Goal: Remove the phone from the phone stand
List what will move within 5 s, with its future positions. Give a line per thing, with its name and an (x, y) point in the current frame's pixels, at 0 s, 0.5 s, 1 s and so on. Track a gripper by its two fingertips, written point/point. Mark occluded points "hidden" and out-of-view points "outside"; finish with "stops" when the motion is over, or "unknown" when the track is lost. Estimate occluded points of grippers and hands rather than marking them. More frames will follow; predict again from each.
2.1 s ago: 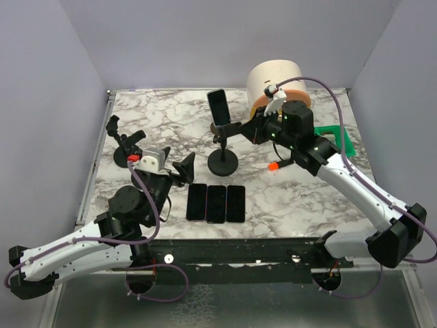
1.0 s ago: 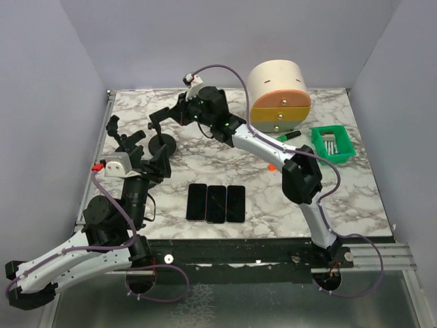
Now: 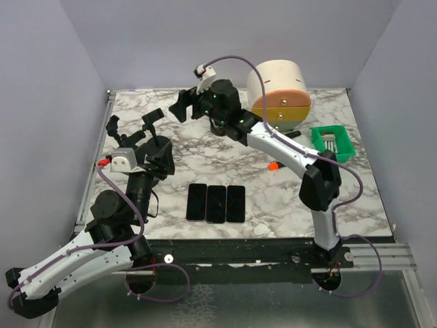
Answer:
black phone: hidden (218, 107) (218, 107) (218, 107) (218, 107) (218, 107) (218, 107) (219, 103) (222, 100) (228, 107) (250, 145)
robot's left gripper: (149, 143)/(170, 142) (154, 142)/(175, 143) (154, 142)/(176, 143) (155, 142)/(176, 143) (155, 142)/(176, 143) (155, 142)/(176, 143) (155, 142)/(176, 143) (155, 142)/(176, 143) (154, 142)/(176, 143) (155, 142)/(176, 143) (159, 142)/(180, 143)
robot's right gripper: (171, 108)/(190, 99) (207, 97)/(229, 92) (209, 104)/(230, 98) (207, 105)/(228, 99) (208, 110)/(229, 103) (210, 111)/(227, 105) (210, 111)/(227, 105) (210, 109)/(227, 105) (211, 97)/(229, 93) (214, 104)/(233, 98) (240, 149)/(257, 139)

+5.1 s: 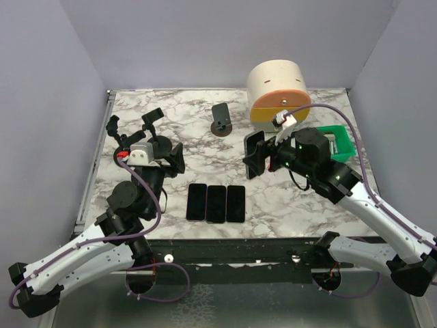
black phone: (255, 154) (263, 183) (263, 189) (263, 193) (263, 196) (262, 200) stops
robot's left gripper: (160, 142)/(181, 143) (165, 142)/(186, 144) (168, 143)/(189, 145) (170, 143)/(191, 146) (172, 143)/(193, 146) (173, 144)/(193, 146) stops
robot's right gripper: (245, 158)/(262, 148) (254, 186)/(273, 183) (252, 188)/(271, 187) (253, 192)/(272, 191) (252, 195)/(272, 195) (251, 199)/(270, 200) (249, 201)/(271, 202) (247, 182)/(267, 184) (258, 189)/(273, 194) (260, 196)/(273, 200) (260, 198)/(271, 201)

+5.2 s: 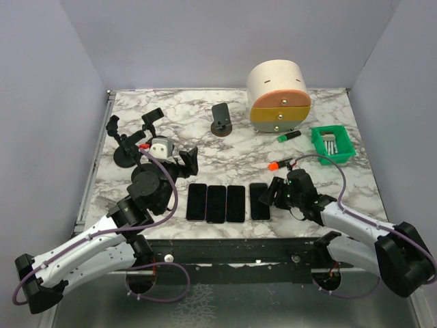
robot's left gripper: (176, 145)/(197, 147) (176, 145)/(197, 147) (176, 145)/(197, 147) (176, 145)/(196, 147) (196, 133)/(218, 138) (208, 117)/(223, 115) (214, 100)/(229, 100) (209, 103)/(226, 106) (211, 108)/(227, 111) (216, 110)/(225, 112) (224, 114)/(225, 114)
robot's right gripper: (260, 199)/(270, 201) (257, 199)/(266, 201) (256, 200)/(265, 201) (254, 179)/(268, 180) (265, 172)/(279, 166) (263, 186)/(275, 176) stops

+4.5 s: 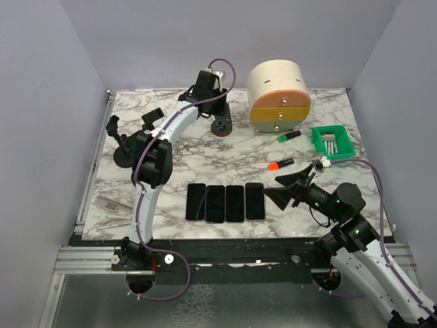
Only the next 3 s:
small phone stand with brown base: (221, 120) (219, 122) (210, 125) (201, 130) (196, 139) stops
robot's left gripper: (217, 111)/(225, 112) (225, 114)/(225, 114) (214, 122)/(214, 122) (206, 123)/(206, 123) (200, 132)/(205, 132) (187, 123)/(208, 123) (186, 120)/(208, 117)
robot's right gripper: (264, 189)/(275, 178) (264, 188)/(275, 177) (264, 188)/(276, 177) (264, 187)/(276, 177) (264, 188)/(276, 177) (265, 188)/(277, 178) (269, 174)/(285, 166)

